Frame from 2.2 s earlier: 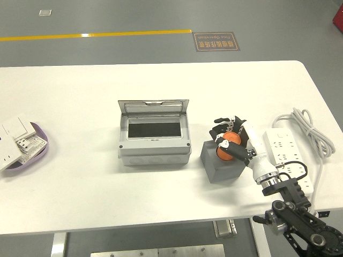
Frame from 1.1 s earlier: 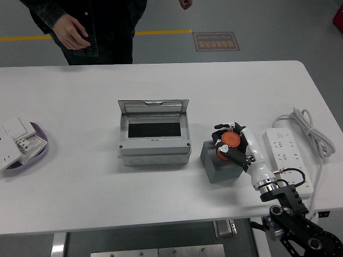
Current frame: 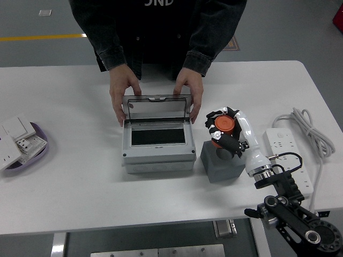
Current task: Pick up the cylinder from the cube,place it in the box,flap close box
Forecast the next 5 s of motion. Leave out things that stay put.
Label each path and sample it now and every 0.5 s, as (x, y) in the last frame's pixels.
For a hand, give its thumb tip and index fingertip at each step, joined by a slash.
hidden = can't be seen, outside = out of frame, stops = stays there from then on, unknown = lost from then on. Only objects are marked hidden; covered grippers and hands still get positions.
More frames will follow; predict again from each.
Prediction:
orange cylinder: (222, 131) (176, 122) (152, 123) (157, 131) (163, 135) (165, 136) (165, 136) (165, 136) (165, 136) (165, 138) (165, 141)
grey box with transparent flap: (159, 137) (160, 138) (160, 138) (160, 138) (160, 138) (160, 138) (160, 138) (160, 138) (160, 140) (159, 144) (159, 148)
white and black robot hand: (211, 127)/(207, 116) (158, 123)/(153, 117) (131, 127)/(127, 121) (138, 135)/(134, 124) (142, 145)/(137, 130) (131, 139)/(131, 123) (129, 116)/(129, 98) (140, 99)/(141, 83) (150, 113)/(150, 99) (146, 135)/(146, 119) (151, 144)/(150, 128)
human hand on the left: (139, 96)/(122, 125) (139, 96)/(123, 126) (140, 97)/(124, 126) (140, 97)/(124, 126) (140, 97)/(124, 126) (140, 97)/(124, 126) (139, 97)/(124, 126) (138, 97)/(124, 126) (138, 99)/(124, 126) (134, 97)/(117, 121) (115, 82)/(98, 102)
human hand on the right: (175, 95)/(192, 123) (177, 95)/(193, 122) (177, 95)/(193, 122) (176, 95)/(193, 123) (176, 95)/(193, 122) (176, 96)/(193, 122) (175, 96)/(193, 122) (176, 96)/(193, 123) (177, 96)/(193, 123) (179, 98)/(193, 122) (172, 93)/(184, 110)

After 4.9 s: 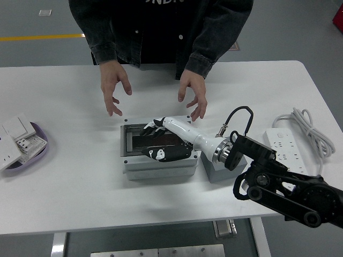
white and black robot hand: (143, 152)/(141, 134) (184, 115)/(184, 100) (223, 101)/(225, 89) (225, 104)/(228, 92) (222, 107)/(226, 96) (221, 106)/(225, 95) (222, 105)/(226, 95) (226, 105)/(229, 95) (227, 106)/(231, 96) stops
human hand on the left: (130, 94)/(111, 115) (57, 34)/(48, 48) (9, 66)/(18, 67) outside outside outside outside outside outside outside outside
human hand on the right: (180, 101)/(193, 120) (139, 61)/(147, 69) outside outside outside outside outside outside outside outside outside

